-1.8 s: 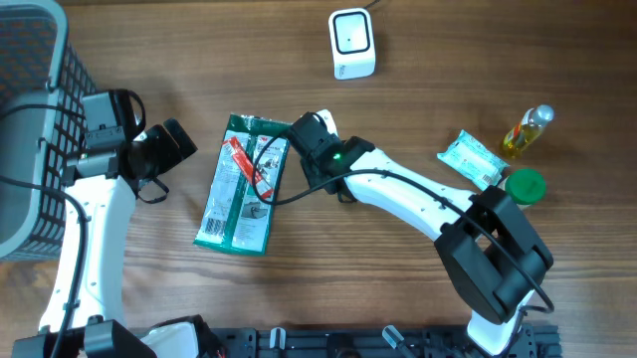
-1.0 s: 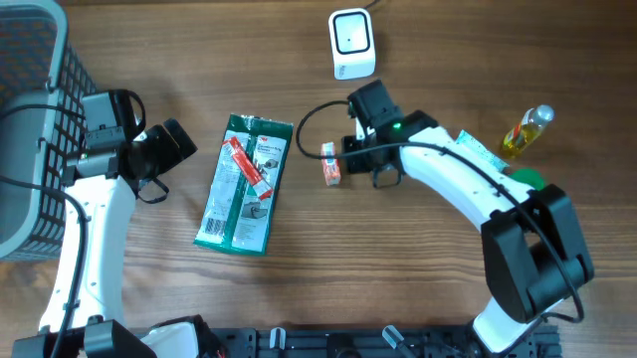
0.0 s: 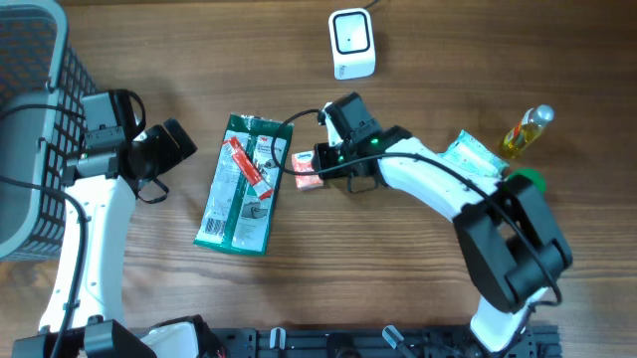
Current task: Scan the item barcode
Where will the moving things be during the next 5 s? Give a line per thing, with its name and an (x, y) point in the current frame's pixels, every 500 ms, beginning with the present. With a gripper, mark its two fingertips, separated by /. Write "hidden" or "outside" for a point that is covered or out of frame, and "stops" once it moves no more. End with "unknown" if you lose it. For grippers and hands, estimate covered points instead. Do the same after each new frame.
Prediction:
small pink tissue pack: (307, 170) (306, 170) (305, 164) (325, 153) (357, 154) (364, 103) (364, 39) (385, 52) (412, 85) (438, 118) (434, 152)
robot's right gripper: (314, 166)/(326, 164) (312, 169)/(320, 168) (313, 167)/(314, 167) (336, 145)/(336, 145) (378, 150)/(378, 149) (408, 124)/(408, 124) (387, 16)/(388, 16) (361, 19)/(361, 19) (363, 26)/(363, 26) (443, 104)/(443, 104) (390, 136)/(404, 134)

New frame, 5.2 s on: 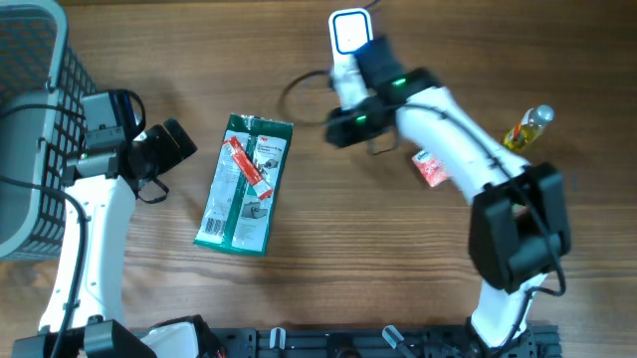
red stick sachet: (248, 167) (248, 167) (248, 167) (247, 167) (252, 163) (252, 165) (252, 166) (266, 149) (291, 118) (316, 126) (346, 92)
robot's right gripper: (326, 138)/(340, 133) (246, 187)/(261, 174) (252, 190)/(265, 180) (256, 192)/(267, 184) (259, 184)/(274, 174) (264, 180)/(274, 174) (265, 183)/(275, 177) (269, 187)/(276, 183) (272, 176)/(273, 175) (364, 194)/(364, 193) (378, 122)/(378, 121)

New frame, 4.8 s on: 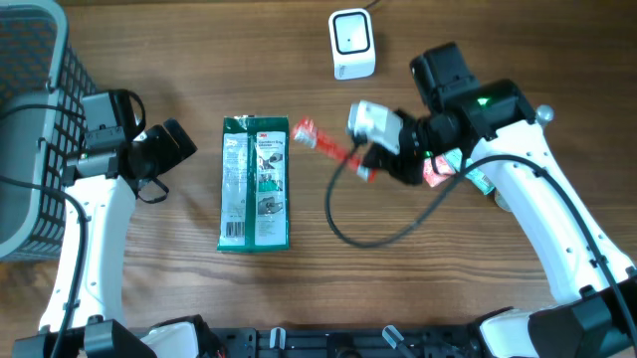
red stick sachet: (333, 149) (360, 23) (354, 22) (353, 14) (356, 16) (366, 21) (383, 23) (441, 143) (435, 138) stops
robot's left gripper: (143, 168)/(185, 141) (143, 168)/(185, 141) (143, 168)/(185, 141) (143, 168)/(185, 141) (143, 168)/(185, 141) (143, 168)/(185, 141) (143, 168)/(185, 141) (143, 168)/(185, 141) (143, 168)/(185, 141) (155, 144)/(173, 133) (214, 179)/(214, 179)
robot's right gripper: (366, 167)/(366, 166) (407, 39)/(408, 38) (395, 54)/(396, 53) (396, 63)/(396, 63) (397, 45)/(397, 45) (398, 57)/(398, 56) (429, 78)/(430, 77) (451, 155)/(473, 148) (344, 144)/(365, 143) (311, 172)/(333, 168) (320, 163)/(344, 161)

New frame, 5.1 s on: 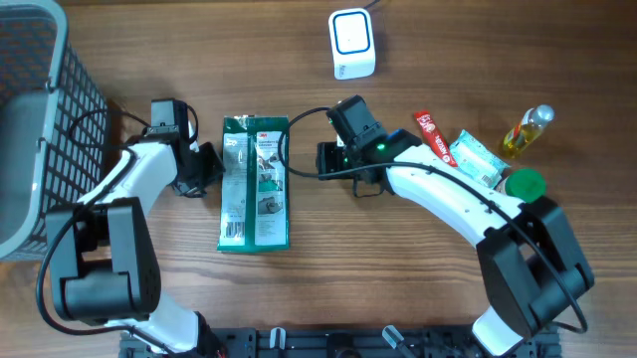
green 3M package: (254, 183) (274, 190) (266, 196) (281, 165) (317, 94) (344, 39) (354, 6) (336, 14) (336, 26) (392, 57) (405, 156)
robot's left gripper: (215, 179)/(215, 179) (251, 181)/(251, 181) (251, 181)/(252, 181) (188, 141)/(209, 133) (155, 140)/(198, 121) stops
robot's right gripper: (319, 163)/(345, 162) (292, 180)/(317, 181) (274, 187)/(280, 188) (291, 178)/(292, 178) (337, 63)/(338, 61) outside outside (315, 28)/(315, 26) (318, 34)/(319, 33) (384, 47)/(385, 46) (405, 161)/(416, 159)

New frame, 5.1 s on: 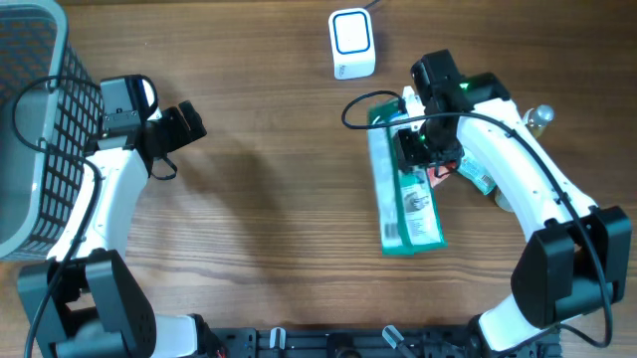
green 3M package: (405, 179) (399, 183) (394, 186) (388, 190) stops
robot's left gripper: (155, 141)/(198, 122) (155, 141)/(198, 122) (155, 141)/(198, 122) (155, 141)/(198, 121) (155, 141)/(198, 122) (155, 141)/(198, 122) (155, 141)/(198, 121) (155, 141)/(198, 122) (129, 124)/(179, 103) (62, 180)/(133, 164) (89, 186)/(157, 185)
robot's right gripper: (399, 166)/(429, 160) (384, 132)/(431, 125) (379, 109)/(426, 102) (428, 75)/(493, 62) (548, 181)/outside (499, 172)/(558, 167) (452, 183)/(503, 180) stops

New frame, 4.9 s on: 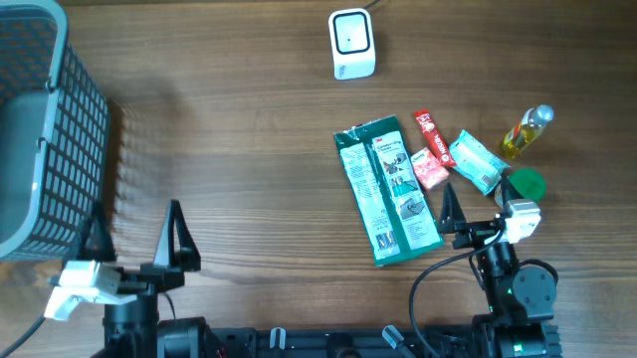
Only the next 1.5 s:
robot's left gripper: (94, 195)/(160, 191) (112, 173)/(174, 174) (141, 181)/(194, 175) (155, 191)/(208, 187)

